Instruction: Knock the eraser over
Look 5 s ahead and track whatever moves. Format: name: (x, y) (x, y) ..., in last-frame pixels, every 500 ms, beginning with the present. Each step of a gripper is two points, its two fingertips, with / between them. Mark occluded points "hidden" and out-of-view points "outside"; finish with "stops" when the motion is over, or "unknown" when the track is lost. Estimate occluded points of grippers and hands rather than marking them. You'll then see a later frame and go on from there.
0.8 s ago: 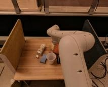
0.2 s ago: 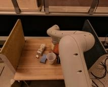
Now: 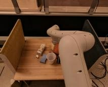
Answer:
robot's right gripper: (53, 50)/(60, 44) (53, 50)/(60, 44) (53, 50)/(60, 44) (53, 50)/(60, 44) (55, 49)/(58, 46) (55, 48)/(55, 47) (55, 47)/(55, 46) (55, 50)/(56, 50) (55, 53)/(56, 52) (54, 61)/(55, 61) (59, 59)/(59, 59)

